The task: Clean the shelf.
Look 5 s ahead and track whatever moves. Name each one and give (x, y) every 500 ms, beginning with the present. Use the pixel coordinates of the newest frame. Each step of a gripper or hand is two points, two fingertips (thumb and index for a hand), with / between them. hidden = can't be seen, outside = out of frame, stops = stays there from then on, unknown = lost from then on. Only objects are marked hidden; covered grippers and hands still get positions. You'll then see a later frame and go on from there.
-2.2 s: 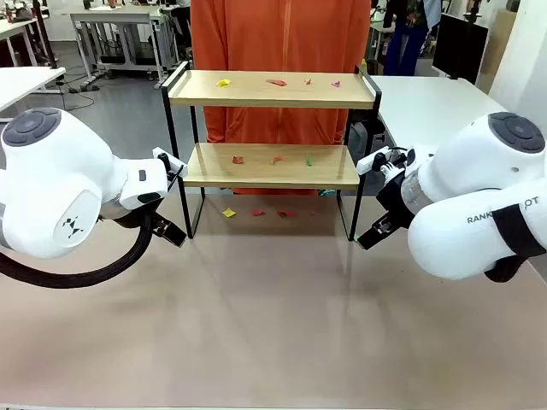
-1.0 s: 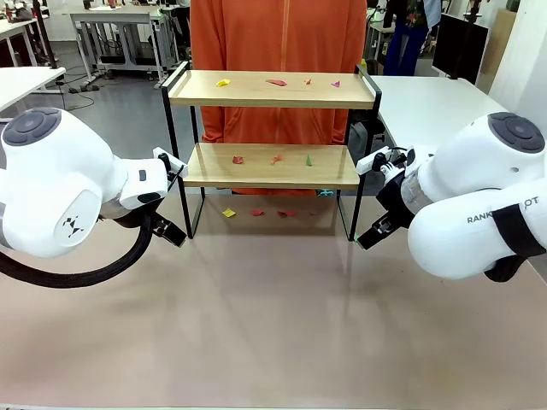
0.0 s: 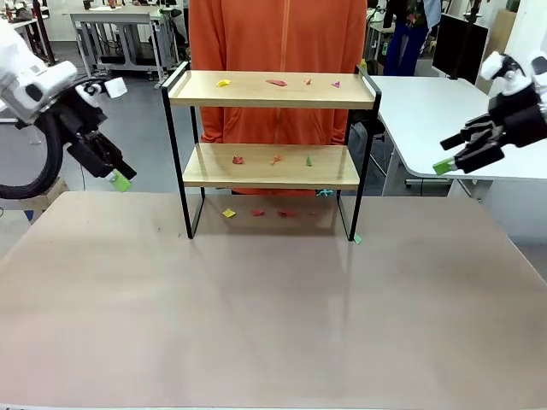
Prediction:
turquoise microfiber duster: (326, 188) (326, 188) (326, 188) (326, 188) (326, 188) (326, 188) (326, 188) (327, 184) (348, 146) (378, 122) (394, 117)
hand on the right: outside outside outside outside outside outside outside outside (349, 138)/(357, 152) (380, 109)/(390, 133) (392, 106)/(403, 134)
robot's left gripper: (128, 189)/(135, 176) (123, 192)/(134, 178) (132, 171)/(139, 161) (120, 160)/(133, 156) (98, 160)/(111, 147) (92, 161)/(98, 143) (87, 157)/(93, 139) stops
robot's right gripper: (442, 149)/(433, 169) (443, 152)/(438, 172) (448, 149)/(443, 168) (452, 154)/(458, 169) (457, 155)/(470, 170) (465, 144)/(476, 158) stops

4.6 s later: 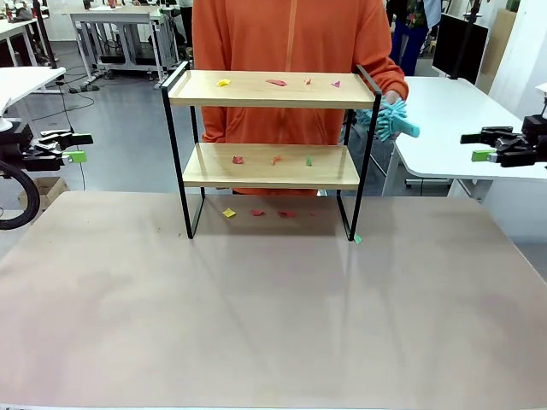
turquoise microfiber duster: (384, 119) (397, 116) (397, 117) (397, 118) (397, 120) (399, 117) (399, 117) (400, 119) stops
hand on the left: outside (233, 186)/(228, 191) (230, 186)/(224, 192) (226, 187)/(220, 192) stops
hand on the right: (386, 104)/(397, 131) (394, 106)/(404, 135) (393, 106)/(403, 136) (392, 107)/(403, 137) (391, 108)/(402, 138) (393, 105)/(403, 137) (394, 105)/(403, 138) (395, 107)/(405, 139) stops
robot's right gripper: (462, 143)/(473, 157) (462, 143)/(473, 157) (462, 143)/(473, 157) (473, 133)/(485, 144) (517, 101)/(526, 100) (505, 82)/(499, 83) (507, 83)/(499, 84) (517, 59)/(490, 62) (475, 105)/(439, 104) (466, 113)/(430, 114) (442, 133)/(403, 134)

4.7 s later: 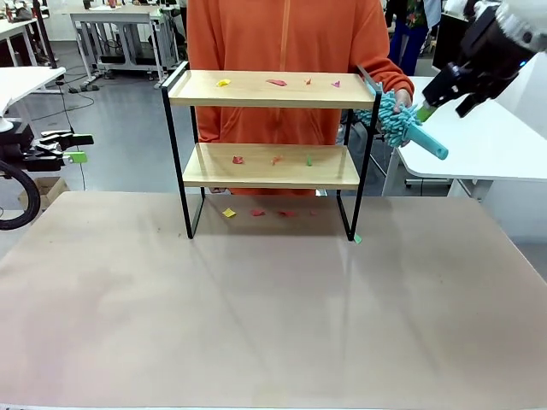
turquoise microfiber duster: (399, 122) (399, 122) (398, 122) (397, 121) (400, 121) (403, 121) (403, 123) (410, 122) (435, 127) (470, 147) (491, 186)
hand on the right: (397, 110)/(404, 143) (396, 110)/(404, 143) (395, 110)/(403, 143) (395, 109)/(403, 143) (398, 107)/(406, 133) (394, 105)/(401, 121) (379, 108)/(385, 125) outside outside outside outside
robot's right gripper: (456, 118)/(419, 119) (446, 140)/(406, 141) (435, 155)/(408, 156) (429, 150)/(415, 150) (427, 150)/(422, 150) (436, 149)/(430, 149) (433, 151)/(427, 151) (433, 151)/(427, 151) (491, 147)/(485, 147) outside outside

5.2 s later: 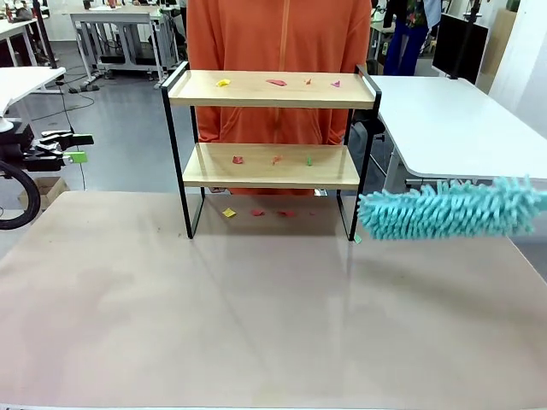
turquoise microfiber duster: (496, 207) (480, 231) (465, 256) (450, 280) (450, 280) (438, 271) (420, 255) (397, 236) (367, 212) (338, 188) (293, 172)
hand on the left: (224, 186)/(218, 191) (234, 165)/(228, 171) (244, 143)/(238, 150) (254, 122)/(249, 130) (278, 133)/(274, 142) (287, 137)/(284, 147) (286, 137)/(284, 147) (285, 137)/(284, 147) outside outside outside
robot's right gripper: outside outside (543, 256)/outside (545, 255)/outside (545, 255)/outside (545, 255)/outside (544, 254)/outside (473, 215)/(474, 221) (400, 194)/(396, 196) (408, 196)/(404, 199) (346, 200)/(339, 202)

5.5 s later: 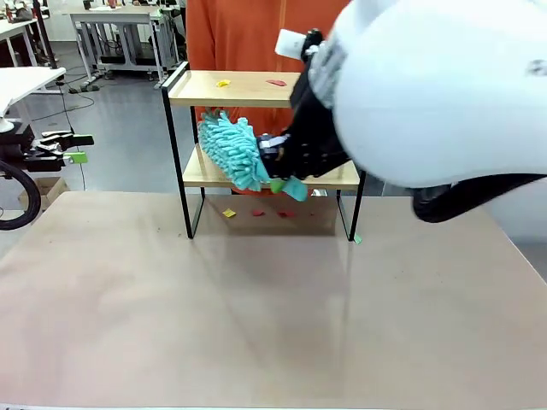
turquoise microfiber duster: (245, 158) (220, 149) (220, 151) (219, 152) (211, 151) (210, 162) (217, 163) (261, 161) (317, 160) (352, 160) (347, 152)
robot's right gripper: (284, 187)/(276, 187) (249, 181)/(241, 180) (245, 185)/(237, 184) (229, 189)/(222, 188) (211, 185)/(204, 183) (207, 205)/(200, 203) (212, 204)/(205, 202) (265, 199)/(259, 197) (327, 205)/(320, 203) (369, 202)/(362, 201) (360, 195)/(353, 193)

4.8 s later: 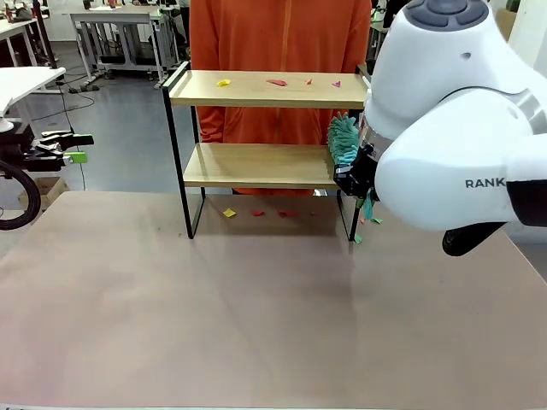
turquoise microfiber duster: (353, 161) (337, 139) (330, 167) (325, 208) (388, 242) (449, 259) stops
robot's right gripper: (367, 205)/(360, 204) (352, 165)/(345, 163) (345, 182)/(339, 180) (394, 222)/(390, 223) (486, 253)/(485, 256) outside stops

